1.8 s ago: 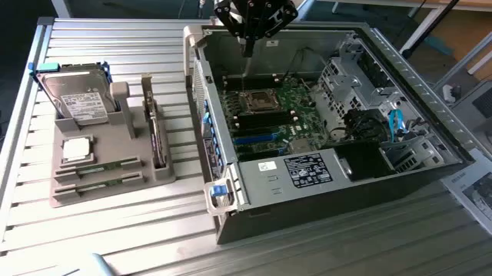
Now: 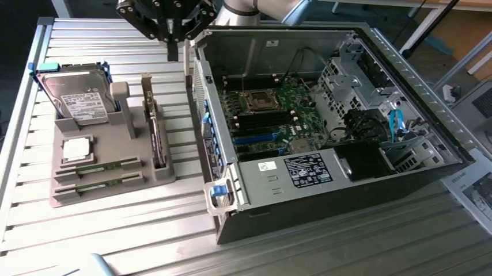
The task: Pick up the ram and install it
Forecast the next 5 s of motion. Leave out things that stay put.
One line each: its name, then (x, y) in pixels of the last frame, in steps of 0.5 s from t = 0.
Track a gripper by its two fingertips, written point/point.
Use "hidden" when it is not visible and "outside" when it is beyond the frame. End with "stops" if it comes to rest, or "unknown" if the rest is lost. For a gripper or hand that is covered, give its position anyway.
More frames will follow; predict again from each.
black two-finger gripper: (171, 61)/(175, 61) (147, 62)/(152, 62) (123, 64)/(128, 64) (96, 66)/(101, 65) (88, 69)/(94, 69) (87, 75)/(93, 75) (86, 85)/(92, 85) (85, 100)/(91, 99) (84, 115)/(90, 114) (82, 130)/(89, 129) (81, 145)/(88, 144)

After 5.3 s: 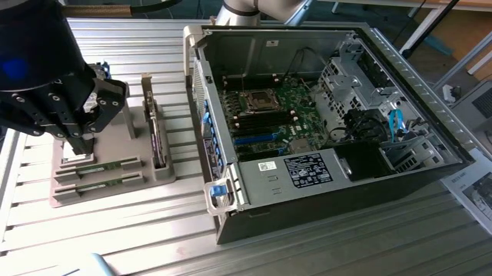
black two-finger gripper: (80, 154)/(87, 153) (80, 153)/(87, 152) (80, 152)/(87, 151) (79, 148)/(86, 147) (78, 144)/(85, 143) (78, 140)/(85, 140) (78, 133)/(85, 132) (78, 125)/(85, 124) (79, 118)/(86, 117) stops

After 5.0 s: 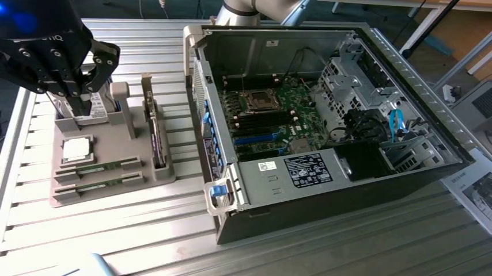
black two-finger gripper: (79, 116)/(86, 115) (80, 116)/(86, 115) (81, 116)/(87, 115) (82, 116)/(88, 115) (84, 116)/(90, 113) (86, 115)/(91, 113) stops

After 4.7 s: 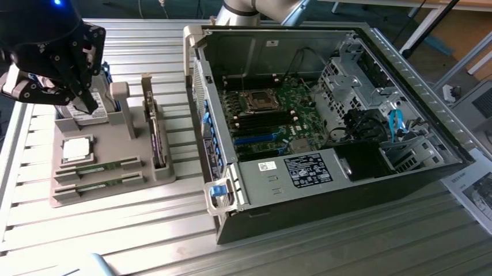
black two-finger gripper: (89, 113)/(94, 110) (89, 113)/(93, 110) (89, 113)/(92, 109) (88, 112)/(91, 108) (87, 112)/(89, 109) (87, 115)/(88, 111) (86, 118)/(88, 114) (85, 121)/(87, 118) (82, 126)/(84, 122) (80, 130)/(81, 126) (79, 135)/(81, 132)

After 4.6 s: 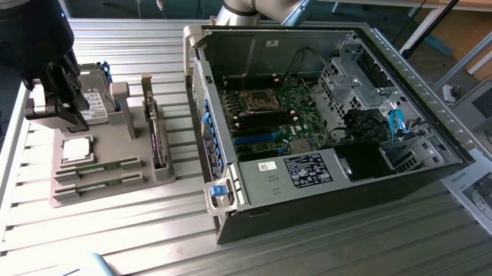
black two-finger gripper: (79, 131)/(81, 127) (79, 137)/(81, 133) (80, 142)/(81, 138) (81, 151)/(83, 147) (83, 163)/(85, 159) (84, 174)/(86, 170) (87, 183)/(88, 179) (91, 187)/(92, 183) (95, 190)/(96, 186) (98, 192)/(99, 188) (100, 192)/(101, 188)

